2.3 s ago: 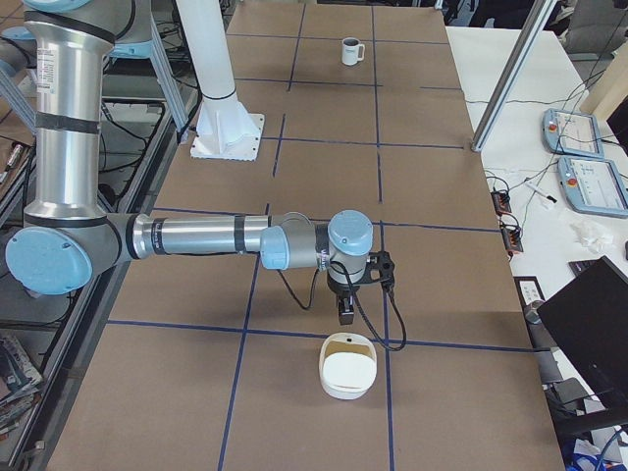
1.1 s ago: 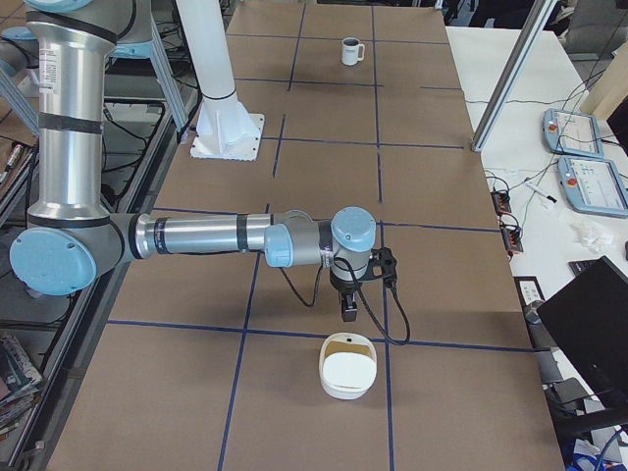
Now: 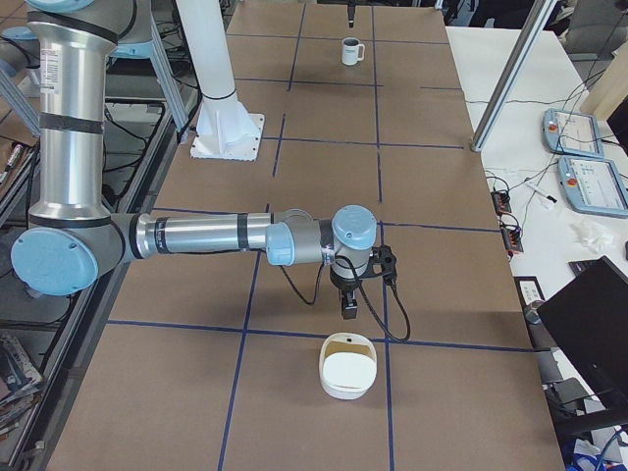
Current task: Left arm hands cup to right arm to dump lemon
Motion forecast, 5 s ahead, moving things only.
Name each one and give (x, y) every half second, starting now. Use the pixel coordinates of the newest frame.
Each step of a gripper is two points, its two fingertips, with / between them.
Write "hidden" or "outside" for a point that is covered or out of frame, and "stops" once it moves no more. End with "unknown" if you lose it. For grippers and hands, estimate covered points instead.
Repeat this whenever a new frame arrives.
white mug: (351, 51) (351, 51) (351, 51) (351, 51) (352, 51) (354, 51) (360, 49) (368, 50) (376, 51) (377, 55) (383, 62)
robot's left gripper: (352, 22)/(351, 30) (351, 29)/(351, 38) (351, 33)/(351, 42) (351, 37)/(351, 46) (352, 43)/(352, 46) (352, 44)/(352, 45) (357, 41)/(357, 41) (367, 40)/(367, 40) (376, 41)/(376, 42) (378, 50)/(379, 50) (384, 56)/(384, 56)
robot's right gripper: (341, 281)/(346, 313) (341, 281)/(346, 313) (341, 281)/(346, 313) (341, 282)/(346, 314) (341, 281)/(346, 313) (341, 281)/(346, 313) (349, 273)/(358, 304) (371, 237)/(387, 263) (391, 188)/(410, 209) (396, 150)/(414, 166) (392, 125)/(408, 139)

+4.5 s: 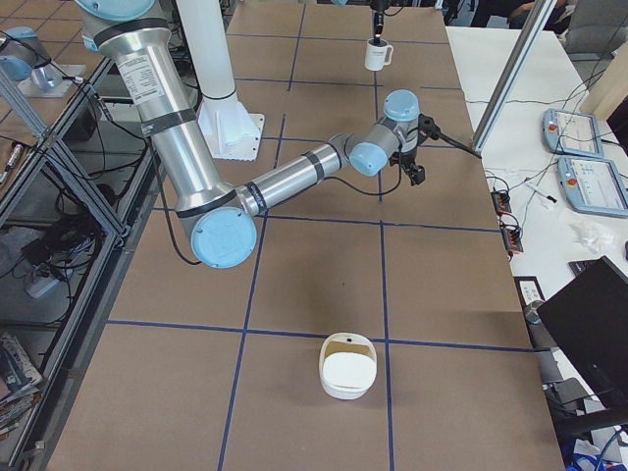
white mug: (377, 55) (383, 62) (387, 71) (385, 80) (382, 90) (379, 94) (375, 96) (371, 98) (369, 99) stops
robot's left gripper: (378, 50)/(379, 50) (384, 56)/(384, 56) (388, 62)/(388, 62) (389, 69)/(389, 69) (380, 80)/(380, 80) (376, 84)/(377, 84) (371, 88)/(371, 88) (368, 88)/(368, 88) stops
robot's right gripper: (396, 150)/(414, 166) (392, 125)/(408, 139) (376, 112)/(390, 126) (364, 101)/(378, 114) (360, 97)/(375, 109) stops

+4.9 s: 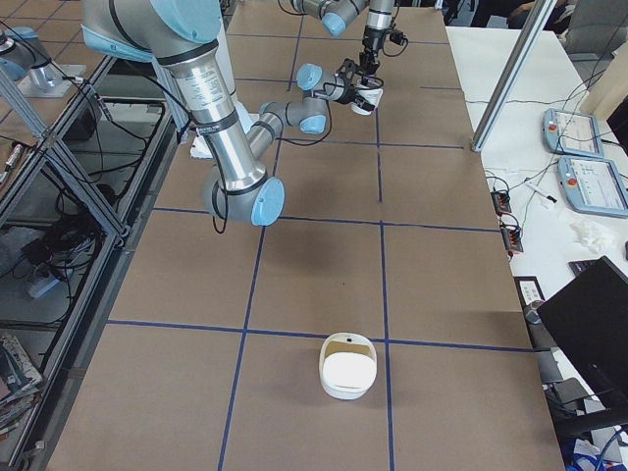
white mug: (366, 99) (368, 104) (370, 109) (372, 114) (374, 138) (376, 164) (352, 202) (345, 244) (344, 282) (347, 287) (350, 291)
robot's left gripper: (363, 87)/(364, 87) (362, 77)/(368, 81) (368, 59)/(376, 64) (373, 50)/(375, 57) (373, 36)/(370, 44) (370, 27)/(368, 37) stops
robot's right gripper: (360, 98)/(374, 108) (360, 99)/(373, 108) (358, 102)/(371, 111) (365, 114)/(378, 124) (376, 147)/(388, 158) (364, 172)/(374, 187) (347, 196)/(355, 216) (338, 244)/(343, 271) (344, 264)/(344, 295) (352, 267)/(346, 296) (355, 274)/(348, 296)

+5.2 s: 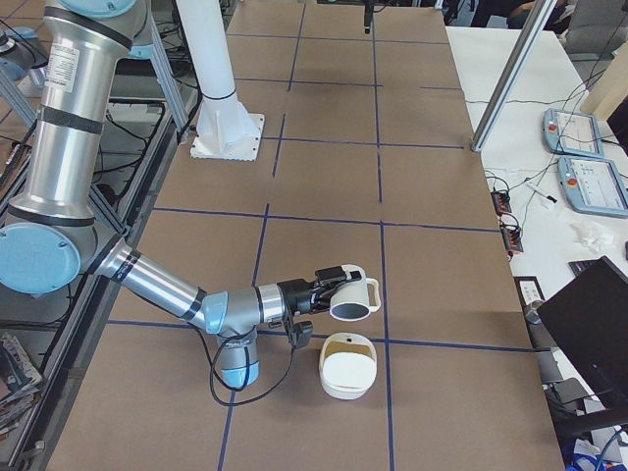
white mug: (351, 293) (358, 292) (357, 294) (356, 297) (356, 297) (355, 298) (349, 302) (339, 307) (324, 326) (321, 333) (322, 334)
robot's right gripper: (361, 276)/(353, 294) (371, 277)/(362, 289) (371, 284)/(362, 285) (370, 290)/(361, 284) (370, 291)/(361, 284) (370, 291)/(361, 284) (364, 293)/(356, 291) (350, 294)/(342, 307) (338, 307)/(331, 330) (328, 315)/(322, 347) (327, 319)/(326, 354)

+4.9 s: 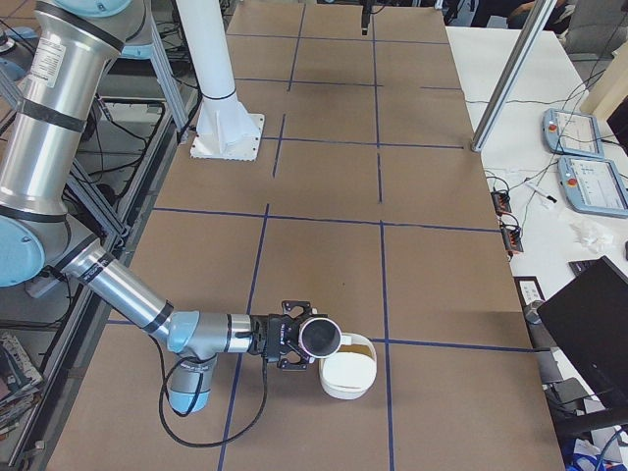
white mug: (320, 337) (336, 317) (352, 297) (372, 268) (396, 228) (421, 188) (404, 154) (384, 121) (370, 99) (365, 93) (361, 88)
robot's left gripper: (367, 27)/(365, 38) (367, 27)/(364, 37) (367, 27)/(364, 37) (367, 27)/(364, 38) (367, 28)/(364, 38) (367, 32)/(364, 42) (368, 36)/(366, 46) (365, 40)/(367, 48) (360, 50)/(365, 57) (358, 59)/(368, 66) (353, 65)/(363, 72)
robot's right gripper: (328, 318)/(326, 353) (330, 315)/(331, 349) (347, 291)/(351, 324) (385, 258)/(390, 289) (420, 210)/(427, 234) (413, 164)/(419, 182) (392, 132)/(402, 143) (376, 110)/(386, 120) (363, 98)/(375, 105) (357, 93)/(369, 100) (357, 91)/(368, 97)

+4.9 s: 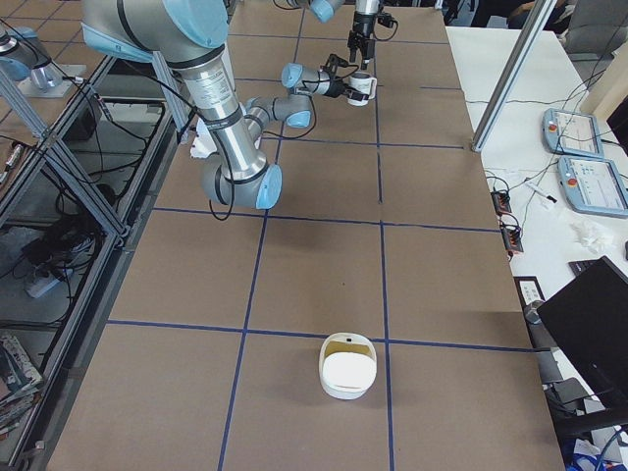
robot's left gripper: (353, 65)/(364, 72) (351, 67)/(362, 74) (351, 68)/(360, 75) (352, 71)/(358, 76) (351, 73)/(357, 77) (352, 73)/(357, 77) stops

